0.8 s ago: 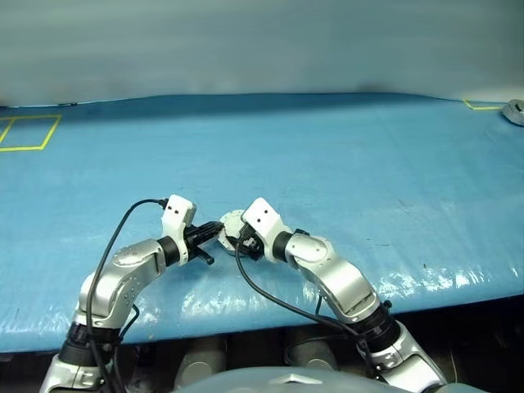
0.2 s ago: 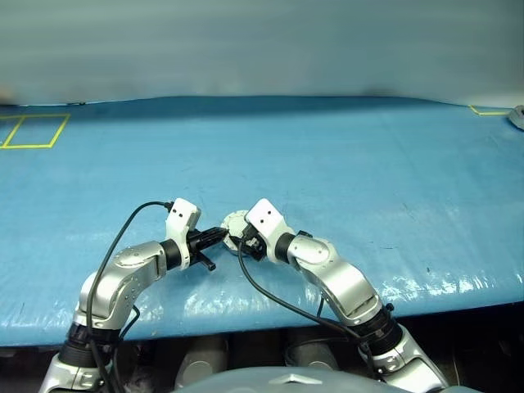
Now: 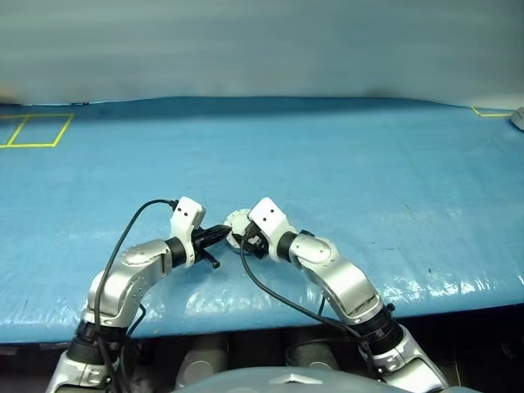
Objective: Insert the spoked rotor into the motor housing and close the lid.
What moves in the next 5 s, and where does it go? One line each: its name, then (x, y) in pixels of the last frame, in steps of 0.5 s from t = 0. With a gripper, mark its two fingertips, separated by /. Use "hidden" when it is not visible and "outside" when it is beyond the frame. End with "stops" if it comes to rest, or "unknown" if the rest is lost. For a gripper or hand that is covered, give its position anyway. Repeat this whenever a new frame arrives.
round grey motor housing: (245, 231) (251, 228) (253, 232) (252, 231) (250, 230) (248, 229) (248, 222) (247, 198) (232, 193) (220, 202) (210, 201)
left gripper: (232, 227)/(228, 234) (238, 223)/(234, 231) (240, 222)/(235, 231) (239, 220)/(234, 230) (236, 219)/(232, 229) (234, 218)/(230, 229) (228, 211)/(224, 221) (212, 200)/(207, 215) (221, 197)/(230, 219) (224, 191)/(232, 219) (217, 192)/(220, 214)
right gripper: (232, 234)/(251, 217) (234, 235)/(262, 213) (251, 234)/(279, 218) (260, 229)/(271, 235) (255, 231)/(264, 242) (254, 234)/(262, 245) (257, 227)/(264, 239) (259, 205)/(264, 218) (244, 199)/(251, 213) (234, 207)/(242, 223) (238, 210)/(244, 224)

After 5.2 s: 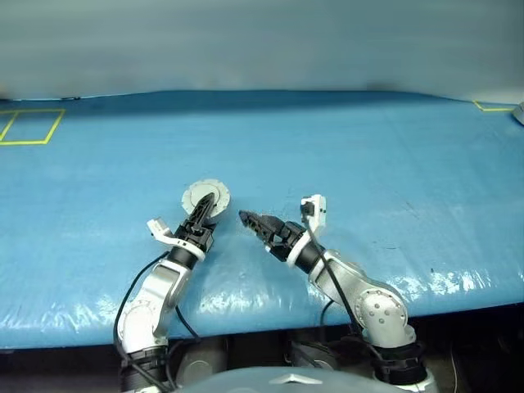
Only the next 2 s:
round grey motor housing: (206, 201) (208, 165) (217, 160) (203, 167) (202, 172)
left gripper: (214, 192)/(215, 212) (216, 156)/(215, 173) (225, 152)/(224, 168) (207, 174)/(205, 189) (197, 208)/(196, 216)
right gripper: (239, 211)/(245, 224) (251, 239)/(278, 219) stops

